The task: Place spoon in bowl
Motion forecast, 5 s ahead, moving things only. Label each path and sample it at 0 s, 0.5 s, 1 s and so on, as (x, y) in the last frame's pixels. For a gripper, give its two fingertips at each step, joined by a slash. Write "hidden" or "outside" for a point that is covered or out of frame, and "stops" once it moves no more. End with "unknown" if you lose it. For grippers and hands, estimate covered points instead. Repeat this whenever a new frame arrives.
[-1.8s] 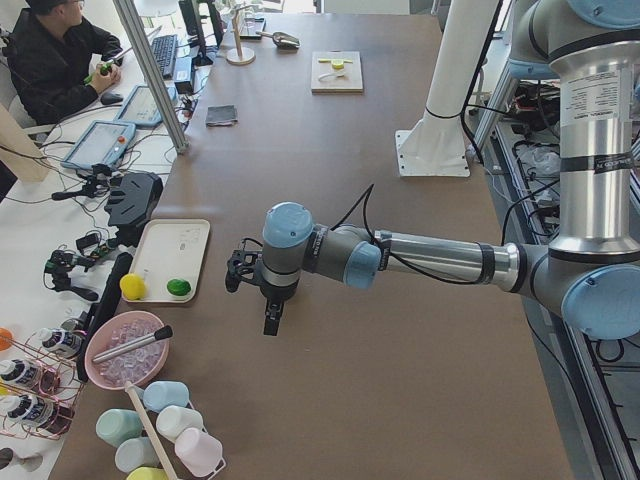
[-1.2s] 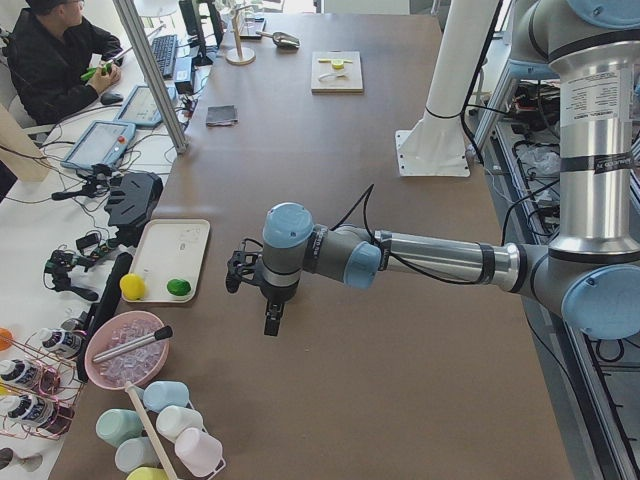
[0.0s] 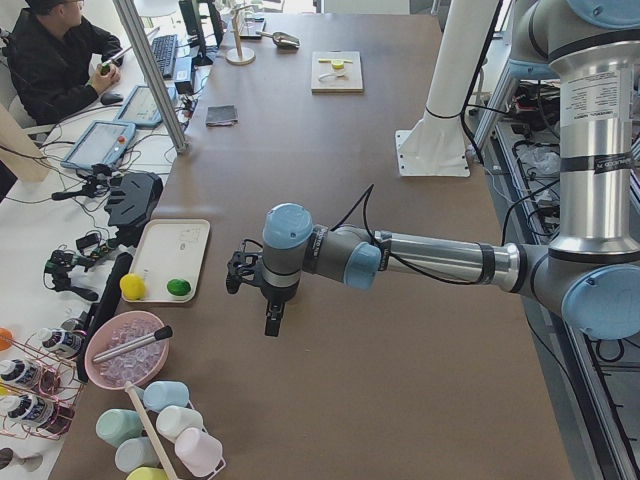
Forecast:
light green bowl: hidden hidden hidden hidden hidden hidden (273, 270) (273, 270) (271, 260) (262, 203) (265, 149)
robot's left gripper: (272, 331)/(278, 298) (271, 331)/(277, 297) (271, 330)/(277, 296) (267, 321)/(275, 288) (257, 289)/(269, 259) (262, 286)/(272, 258) (268, 293)/(276, 267) (272, 293)/(279, 270) (276, 282)/(277, 280) (270, 235)/(270, 234) (269, 162)/(269, 161)
robot's right gripper: (314, 7)/outside (314, 7)/outside (314, 7)/outside (310, 8)/(309, 1) (305, 10)/(302, 3) (305, 14)/(301, 7) (306, 20)/(302, 14) (305, 32)/(301, 26) (305, 36)/(301, 29) (305, 38)/(301, 31) (305, 46)/(303, 39)

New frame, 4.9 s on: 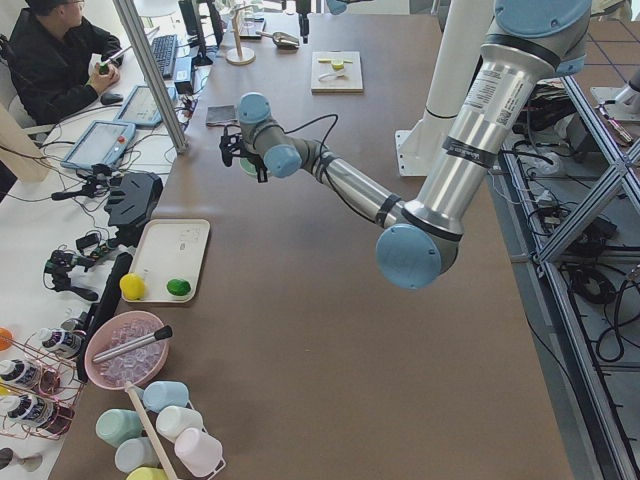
light green bowl: (256, 162) (289, 134) (301, 139) (309, 144) (312, 146) (314, 147) (314, 147) (314, 147) hidden hidden hidden
white spoon: (333, 74) (333, 74) (333, 74) (333, 74) (333, 74) (333, 74) (333, 74) (333, 74) (329, 74) (323, 75) (317, 75)
robot's left gripper: (264, 179)/(264, 178) (293, 149)/(292, 148) (305, 153)/(305, 152) (313, 157)/(313, 156) (312, 159)/(312, 154) (305, 149)/(305, 130) (299, 147)/(299, 127) (298, 148)/(298, 127) (297, 149)/(298, 129) (293, 151)/(295, 130) (273, 182)/(282, 163)
robot's right gripper: (305, 44)/(302, 37) (308, 53)/(303, 47) (313, 64)/(307, 56) (315, 66)/(309, 59) (315, 67)/(309, 59) (317, 72)/(311, 64) (324, 76)/(318, 68) (328, 78)/(323, 71) (328, 78)/(326, 76) (325, 75)/(323, 73) (312, 75)/(311, 74)

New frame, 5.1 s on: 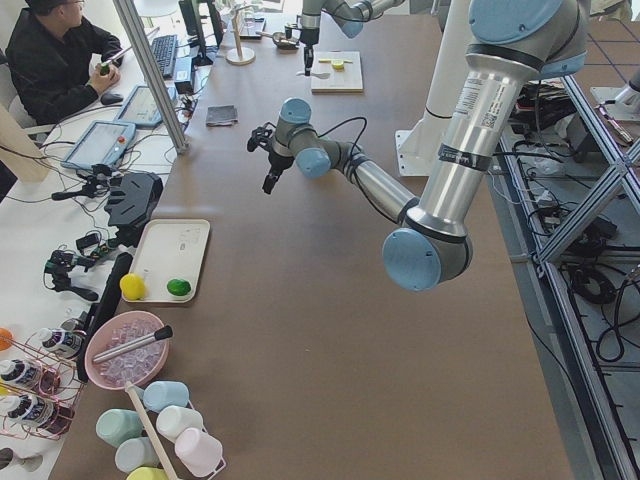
white spoon: (315, 75) (305, 92) (296, 108) (300, 122) (307, 134) (313, 145) (310, 147) stops
robot's left gripper: (268, 191)/(279, 173) (259, 239)/(270, 219) (260, 279)/(271, 257) (256, 290)/(267, 267) (257, 289)/(267, 265) (258, 290)/(268, 266) (258, 289)/(268, 266) (258, 290)/(270, 266) (255, 324)/(267, 294) (273, 343)/(280, 307) (280, 349)/(286, 312)
robot's right gripper: (307, 76)/(307, 75) (290, 87)/(290, 86) (285, 109)/(284, 107) (289, 121)/(289, 119) (296, 137)/(295, 135) (303, 145)/(302, 143) (288, 133)/(285, 124) (274, 92)/(271, 81) (290, 43)/(285, 33) (312, 21)/(311, 14) (321, 14)/(322, 7)

